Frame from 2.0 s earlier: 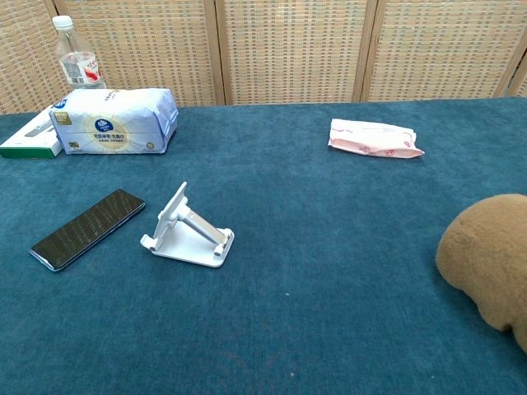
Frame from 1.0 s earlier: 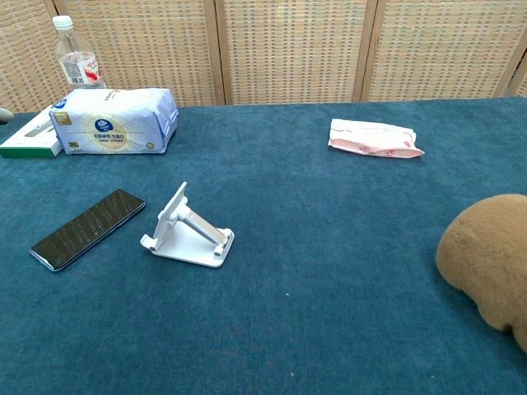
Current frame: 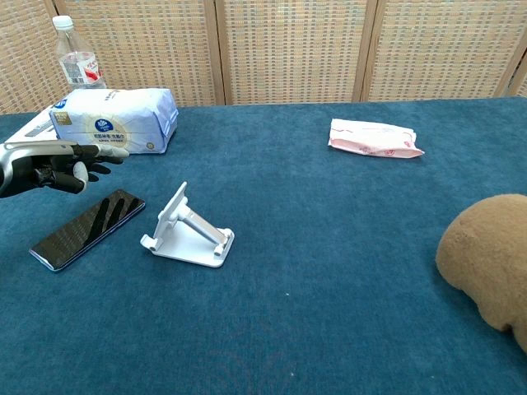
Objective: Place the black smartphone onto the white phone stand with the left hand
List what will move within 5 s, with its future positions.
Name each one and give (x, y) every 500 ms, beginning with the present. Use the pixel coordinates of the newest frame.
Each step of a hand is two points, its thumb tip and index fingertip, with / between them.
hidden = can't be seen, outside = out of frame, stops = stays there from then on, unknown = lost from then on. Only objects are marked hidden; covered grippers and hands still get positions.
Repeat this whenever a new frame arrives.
black smartphone: (88, 229) (90, 231) (92, 240) (91, 251) stops
left robot hand: (80, 164)/(129, 154) (95, 176)/(143, 167) (113, 194)/(167, 186) (120, 212)/(180, 200) (123, 200)/(166, 166) (82, 244)/(125, 159) (86, 265)/(123, 189) (111, 269)/(138, 197) (125, 276)/(147, 206) (122, 281)/(140, 216) (120, 281)/(134, 223)

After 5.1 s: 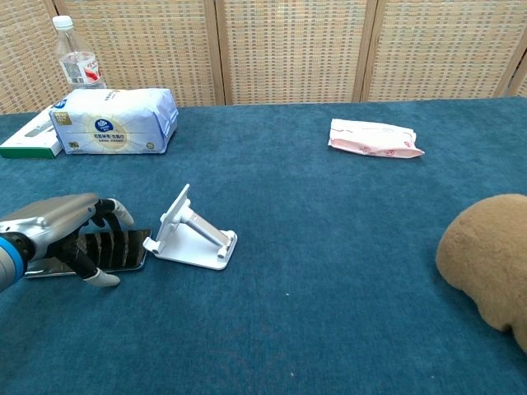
black smartphone: (89, 253) (85, 258) (81, 254) (77, 236) (83, 201) (121, 183) (158, 180) (174, 182) (174, 187) (173, 194) (172, 197)
left robot hand: (119, 281)/(133, 225) (120, 278)/(129, 227) (117, 272)/(123, 229) (111, 251)/(115, 209) (111, 210)/(116, 168) (137, 192)/(148, 149) (165, 191)/(182, 145) (176, 193)/(192, 141) (174, 199)/(189, 146) (169, 202)/(180, 128) (150, 191)/(156, 86)

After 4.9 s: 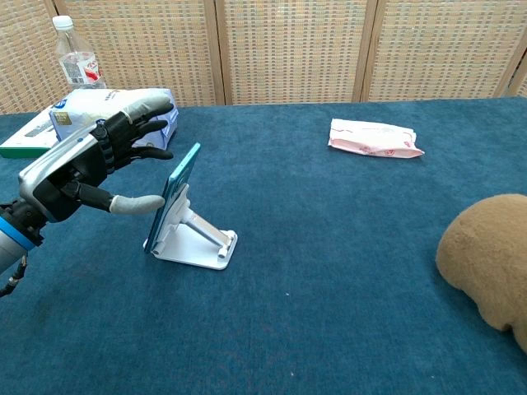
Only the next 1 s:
left robot hand: (164, 201)/(170, 100) (95, 154)/(104, 30) outside

